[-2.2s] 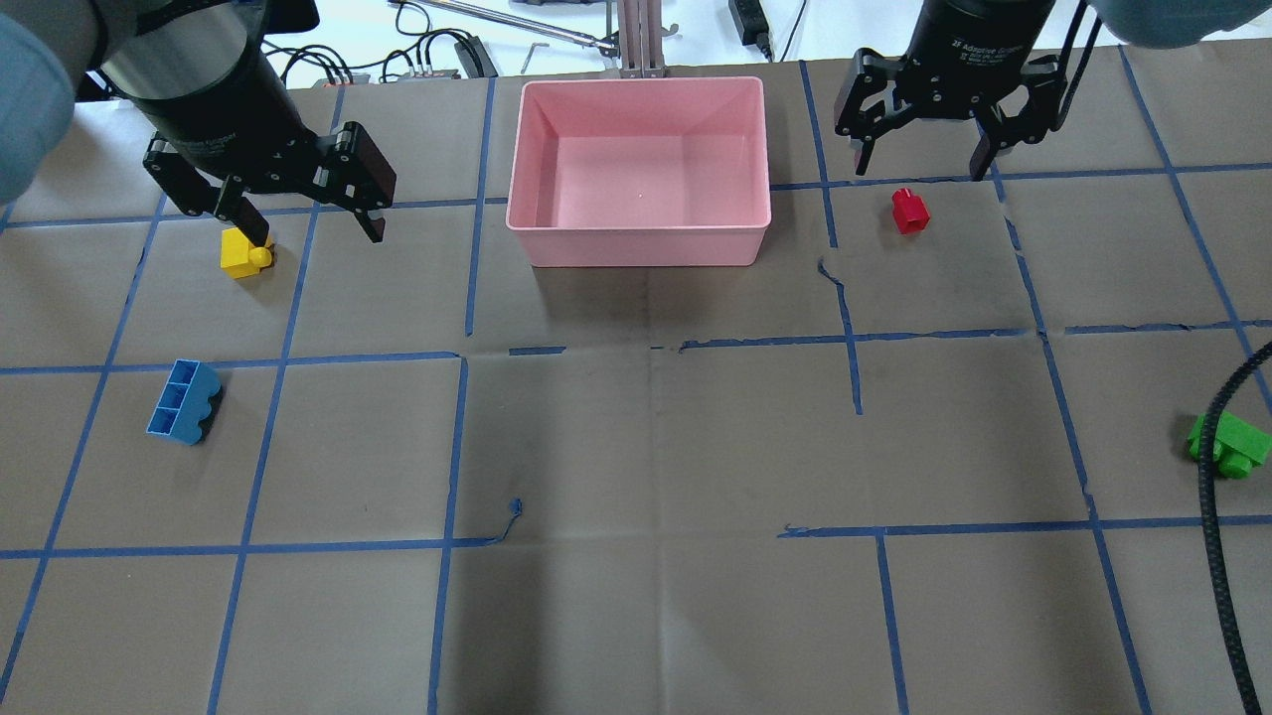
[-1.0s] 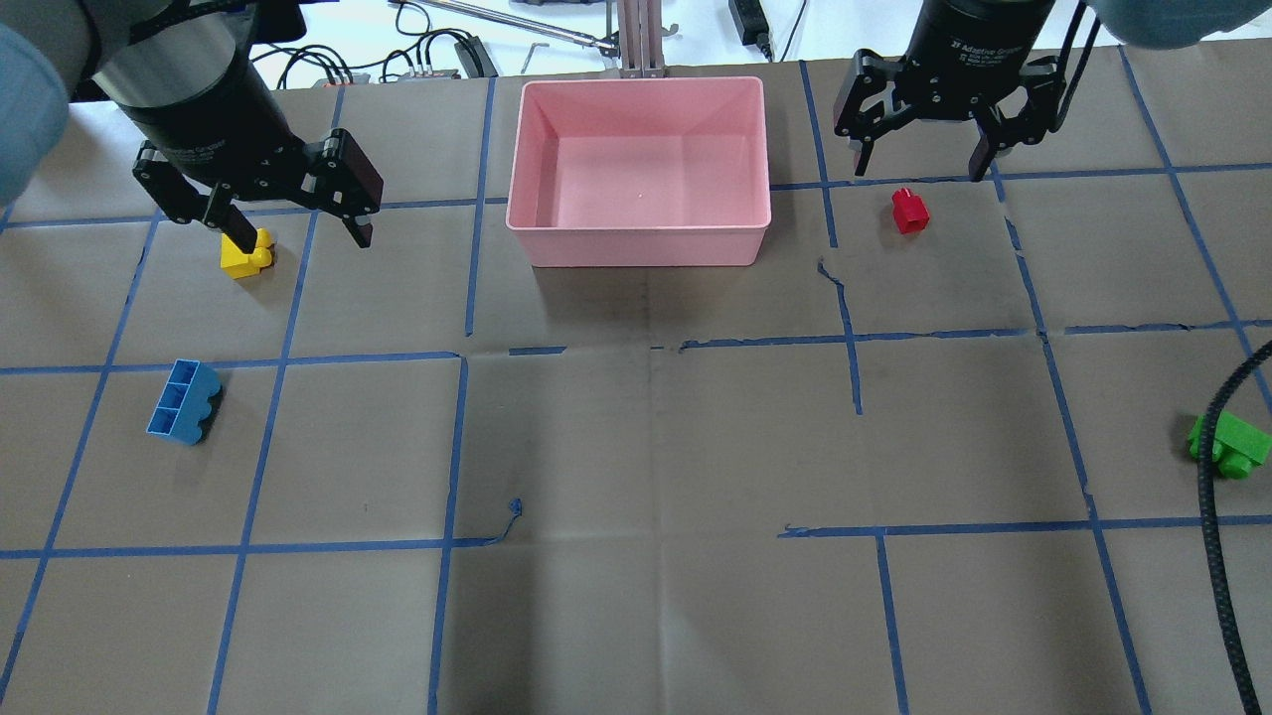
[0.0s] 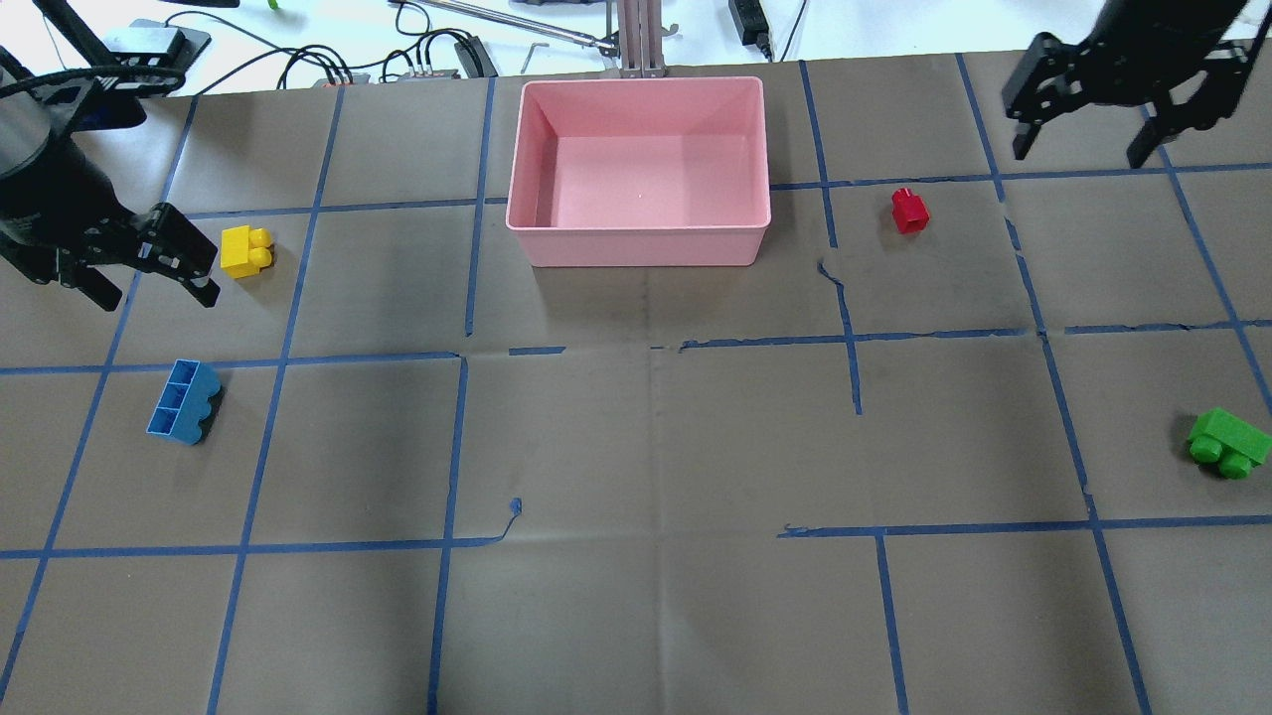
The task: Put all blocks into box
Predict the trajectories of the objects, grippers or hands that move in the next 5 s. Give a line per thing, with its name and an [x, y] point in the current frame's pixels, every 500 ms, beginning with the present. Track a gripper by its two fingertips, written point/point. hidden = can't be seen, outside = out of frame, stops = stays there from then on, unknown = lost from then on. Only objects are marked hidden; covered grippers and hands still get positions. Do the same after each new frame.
blue block: [185, 401] [185, 401] [185, 401] [196, 386] [208, 371] [246, 338] [366, 249] [481, 181] [576, 193] [590, 195] [590, 195]
green block: [1228, 443] [1228, 443] [1228, 443] [1228, 443] [1228, 443] [1228, 443] [1228, 443] [1229, 443] [1230, 441] [1246, 402] [1246, 313]
robot's left gripper: [120, 310]/[203, 312] [123, 329]/[193, 341] [137, 366]/[197, 379] [165, 389]/[220, 400] [184, 388]/[214, 395] [239, 320]/[260, 326] [392, 200]/[415, 209] [537, 135]/[558, 148] [566, 140]/[596, 160] [477, 117]/[532, 148] [303, 149]/[362, 167]
robot's right gripper: [1114, 160]/[1221, 166] outside outside outside [1270, 448]/outside [1230, 472]/[1259, 415] [1221, 471]/[1250, 415] [1211, 475]/[1239, 421] [1213, 467]/[1232, 431] [1231, 434]/[1255, 399] [1227, 333]/[1263, 304]

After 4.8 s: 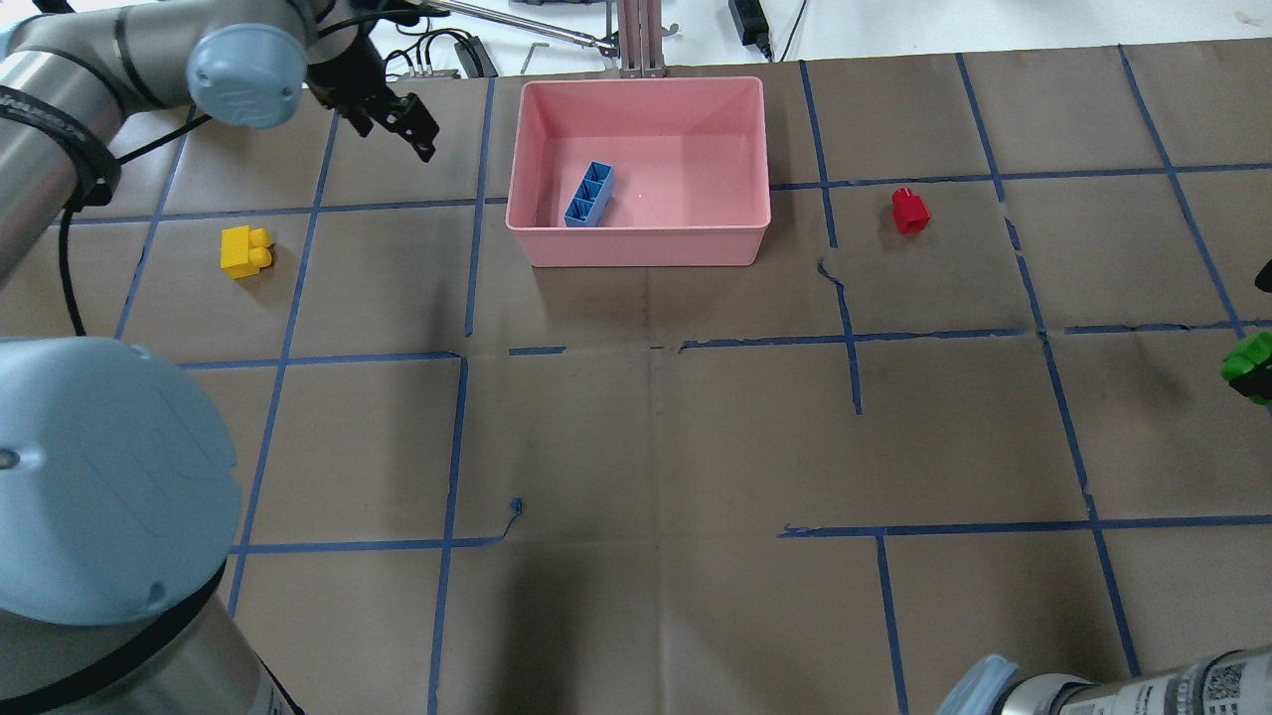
green block: [1258, 367] [1233, 256] [1093, 143] [881, 88] [725, 120] [695, 147] [675, 173] [666, 185] stops
yellow block: [247, 250] [247, 250] [247, 250] [247, 250] [247, 250] [247, 245] [248, 239] [300, 203] [450, 146] [551, 157] [560, 167]
robot's left gripper: [379, 130]/[436, 153] [248, 168]/[311, 184] [222, 203]/[287, 202] [214, 236]/[277, 229] [208, 248]/[270, 242] [218, 258]/[279, 252] [236, 255]/[276, 251] [279, 209]/[319, 208] [448, 138]/[486, 150] [552, 150]/[588, 169] [545, 142]/[601, 171]
robot's right gripper: [1238, 390]/[1269, 358] [1193, 262]/[1235, 237] [1055, 151]/[1105, 134] [848, 96]/[899, 87] [694, 121]/[741, 119] [658, 145]/[714, 145] [671, 108]/[743, 109] [765, 79]/[842, 81] [856, 78]/[932, 73] [871, 127]/[938, 118] [870, 171]/[932, 161]

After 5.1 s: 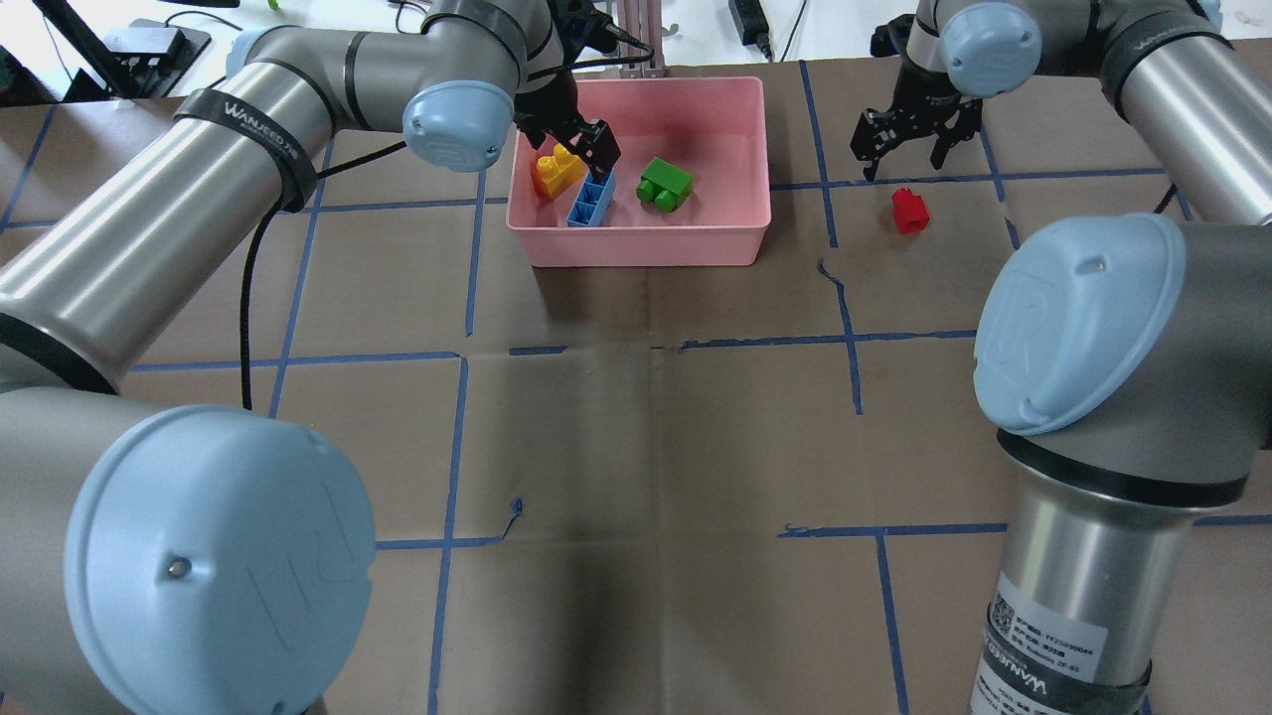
red block: [908, 209] [908, 209] [910, 201] [920, 163] [841, 151] [758, 140] [710, 138] [697, 160] [714, 191] [727, 201] [727, 201]
robot's left gripper: [542, 144]/[599, 173] [498, 147]/[564, 177] [431, 136]/[511, 164] [369, 140]/[463, 160] [312, 197]/[412, 212] [264, 241]/[369, 252] stops
robot's right gripper: [870, 179]/[933, 169] [879, 215]/[933, 207] [895, 205]/[918, 202] [909, 134]/[934, 131] [853, 83]/[881, 81] [732, 112]/[759, 114] [700, 143]/[728, 146] [680, 133]/[748, 141] [681, 137]/[750, 137] [718, 107]/[790, 106] [796, 92]/[881, 91]

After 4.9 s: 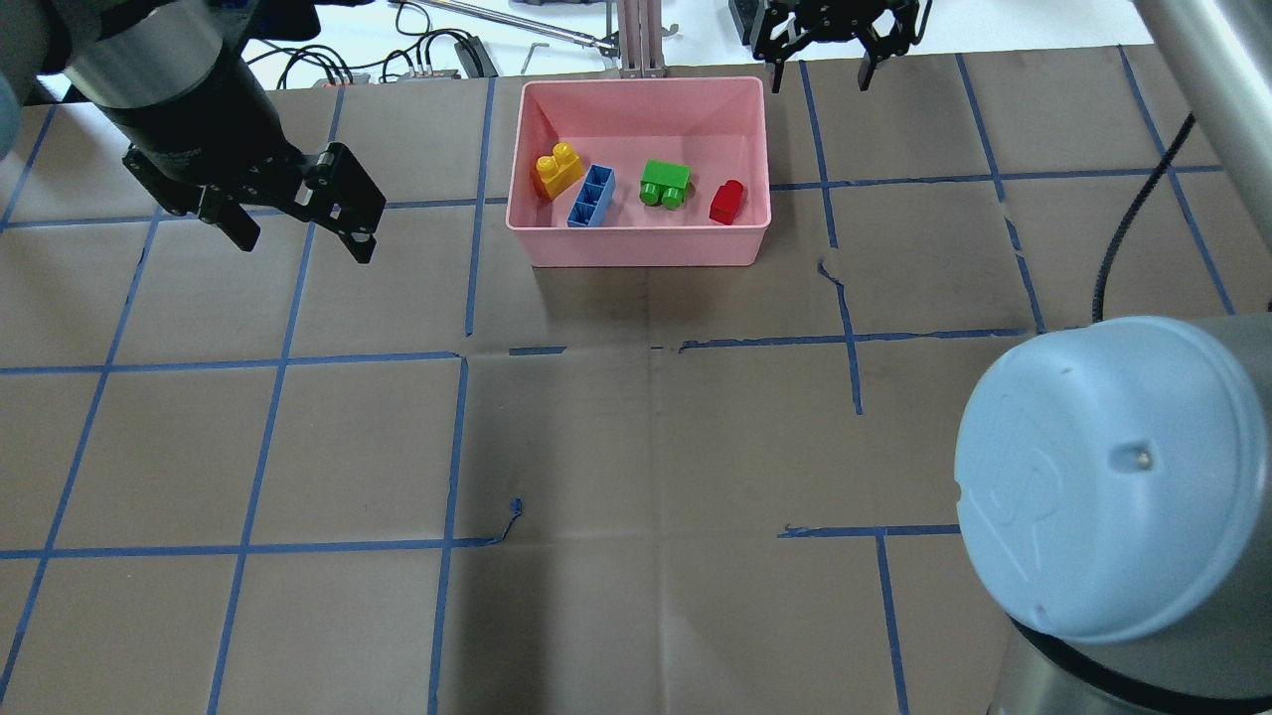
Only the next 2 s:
robot's right gripper: [788, 90]/[871, 89] [830, 135]/[927, 135] [850, 204]/[954, 203] [863, 206]/[969, 202] [864, 205]/[969, 201]

